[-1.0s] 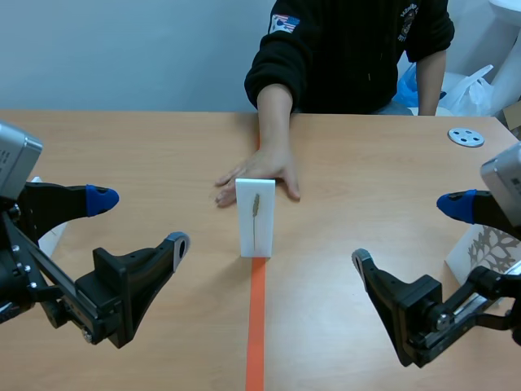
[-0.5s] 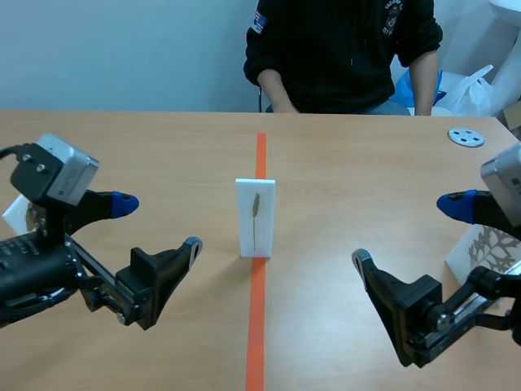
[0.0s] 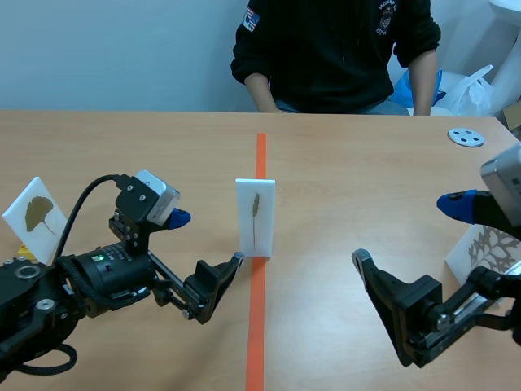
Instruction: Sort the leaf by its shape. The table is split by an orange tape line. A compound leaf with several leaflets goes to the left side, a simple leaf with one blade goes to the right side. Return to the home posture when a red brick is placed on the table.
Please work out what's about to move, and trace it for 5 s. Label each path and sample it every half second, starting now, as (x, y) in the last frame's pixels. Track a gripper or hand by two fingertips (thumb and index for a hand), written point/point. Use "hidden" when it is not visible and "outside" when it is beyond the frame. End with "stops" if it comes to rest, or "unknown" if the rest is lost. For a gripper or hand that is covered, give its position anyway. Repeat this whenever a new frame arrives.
white card with narrow leaf: (256, 218) (256, 218) (256, 218) (256, 217) (257, 215) (226, 211) (144, 210) (63, 209) (13, 217) (9, 238) (4, 259)
hand on the left: outside outside outside outside outside outside outside outside (291, 117)/(284, 129) (300, 118)/(293, 130) (310, 119)/(301, 131)
robot's left gripper: (192, 222)/(240, 254) (222, 212)/(269, 242) (237, 205)/(283, 237) (243, 209)/(262, 222) (251, 213)/(255, 215) (253, 213)/(253, 214) (196, 181)/(197, 181) (70, 193)/(71, 193) outside outside outside/(8, 248)

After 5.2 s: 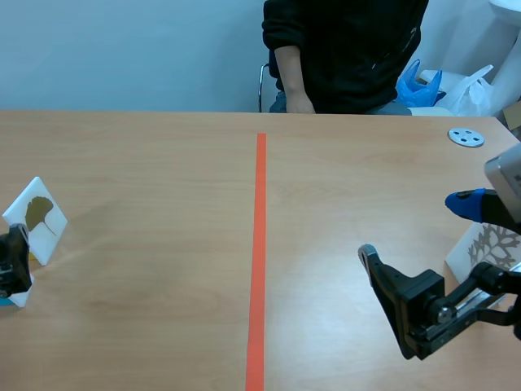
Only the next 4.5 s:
red and green brick flower: hidden hidden (453, 101) (406, 108) (359, 125) (313, 181) (267, 237) (258, 248) stops
hand on the left: (314, 119)/(304, 132) outside outside outside (354, 123)/(346, 132) (309, 174)/(289, 196) (265, 225)/(233, 261) outside outside outside
hand on the right: outside outside (454, 91)/(469, 88) (401, 101)/(419, 104) (359, 108)/(379, 116) outside outside outside outside outside
robot's left gripper: outside/(17, 230) outside/(0, 138) (36, 194)/(102, 217) (103, 229)/(169, 261) (99, 244)/(164, 274) (99, 243)/(163, 273) (99, 243)/(163, 273) (98, 241)/(163, 271) (98, 237)/(163, 266) (98, 237)/(163, 266)
robot's right gripper: (368, 249)/(450, 204) (368, 249)/(450, 204) (383, 239)/(466, 197) stops

